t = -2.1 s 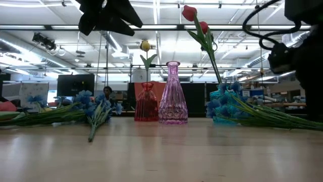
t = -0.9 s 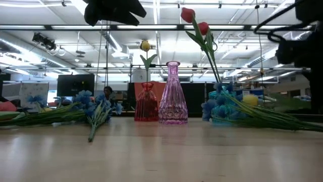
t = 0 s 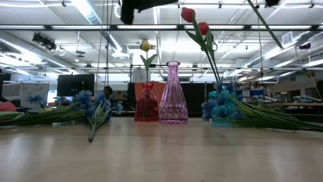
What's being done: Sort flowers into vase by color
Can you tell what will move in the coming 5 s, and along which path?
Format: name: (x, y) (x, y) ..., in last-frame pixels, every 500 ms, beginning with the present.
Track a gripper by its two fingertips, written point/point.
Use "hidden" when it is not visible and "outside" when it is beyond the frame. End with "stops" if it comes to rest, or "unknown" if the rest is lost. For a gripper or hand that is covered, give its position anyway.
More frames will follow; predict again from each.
yellow tulip: (255, 9) (225, 6) (208, 8) (199, 10) (190, 9) (167, 8) (151, 16) (148, 28) (151, 41) (152, 52) (150, 60)
robot's left gripper: outside outside outside outside outside outside (153, 9)/(154, 9) (152, 29)/(152, 29) (155, 40)/(155, 40) (156, 58)/(156, 57) (149, 68)/(150, 68)

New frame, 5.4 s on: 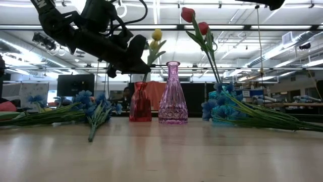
blue flower bunch: (99, 114) (99, 114) (99, 114) (99, 114) (99, 114) (98, 115) (100, 108) (106, 75) (120, 28) (148, 5) (164, 5)
robot's left gripper: (148, 71)/(150, 70) (147, 65)/(152, 63) (128, 61)/(133, 57) (97, 79)/(107, 64) (83, 94)/(99, 87) (86, 127)/(105, 124) (89, 126)/(92, 126) (92, 72)/(94, 72) (116, 37)/(117, 36) outside outside
robot's right gripper: outside outside outside outside/(229, 4) (238, 31)/(237, 34) (246, 35)/(240, 40) (253, 46)/(243, 50) (253, 41)/(243, 46) (242, 10)/(235, 24) (236, 8)/(234, 23) (236, 6)/(234, 22)

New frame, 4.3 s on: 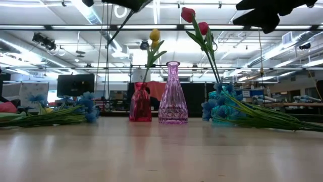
blue flower bunch: (139, 5) (163, 4) (167, 7) (175, 14) (181, 29) (180, 35) stops
robot's left gripper: (137, 8)/(138, 8) outside (168, 5)/(168, 4) (174, 17)/(175, 16) (179, 40)/(180, 39) (177, 50)/(178, 49) (175, 52)/(181, 48) (168, 47)/(177, 43) (153, 41)/(162, 36) (141, 33)/(149, 25) (138, 28)/(145, 18)
robot's right gripper: (237, 9)/(234, 23) (236, 6)/(234, 22) (235, 6)/(234, 22) (235, 6)/(234, 22) (238, 3)/(235, 20) (239, 2)/(236, 20) (239, 2)/(236, 20) (242, 1)/(238, 19) (255, 59)/(253, 72) (287, 113)/(289, 115) (285, 132)/(288, 130)

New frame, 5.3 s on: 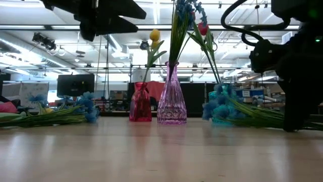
blue flower bunch: (259, 114) (247, 96) (241, 40) (235, 6) (222, 6) (182, 4) (141, 3) (124, 4) (122, 4) (131, 5) (141, 4)
robot's left gripper: (137, 28)/(144, 15) (131, 37)/(133, 12) (150, 26)/outside outside outside outside outside outside outside outside outside
robot's right gripper: (287, 130)/(289, 128) (296, 108)/(295, 110) outside outside outside outside outside outside outside outside outside

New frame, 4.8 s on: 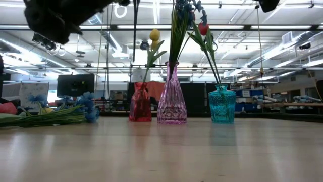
blue flower bunch: (136, 5) (148, 3) (155, 4) (162, 4) (170, 5) (176, 8) (180, 9) stops
robot's left gripper: outside outside outside outside outside outside (176, 1)/outside (177, 4)/outside (177, 6)/outside (173, 24)/(168, 16) (173, 27)/(175, 21)
robot's right gripper: outside outside/(216, 4) outside/(214, 6) outside/(214, 5) outside/(214, 3) outside/(214, 2) outside/(202, 16) outside/(193, 15) outside/(189, 10) outside/(190, 12) outside/(189, 13)

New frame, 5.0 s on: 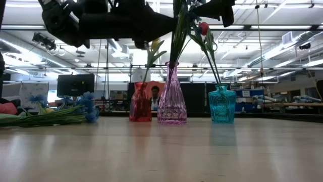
pink glass vase: (172, 98) (172, 98) (172, 98) (170, 97) (168, 97) (164, 97) (162, 97) (162, 97) (161, 97) stops
blue flower bunch: (179, 37) (179, 37) (178, 37) (177, 37) (175, 37) (172, 37) (170, 37) (168, 37) (164, 38) (161, 38) (159, 38)
blue flower bunch: (180, 10) (181, 10) (180, 12) (178, 16) (176, 22) (174, 29) (172, 32) (169, 29) (162, 25) (156, 28) (155, 29)
robot's left gripper: (173, 27)/(175, 21) (179, 26)/(180, 22) (179, 22)/(180, 21) (176, 24)/(177, 23) (175, 37)/(175, 36) (170, 46)/(171, 45) (169, 49)/(170, 48) (169, 48)/(170, 46) (165, 45)/(166, 42) (161, 46)/(162, 42) (158, 47)/(159, 43)
robot's right gripper: outside/(189, 13) outside/(189, 13) outside/(189, 16) outside/(192, 15) outside/(189, 2) outside outside/(190, 0) outside outside outside outside/(198, 7)

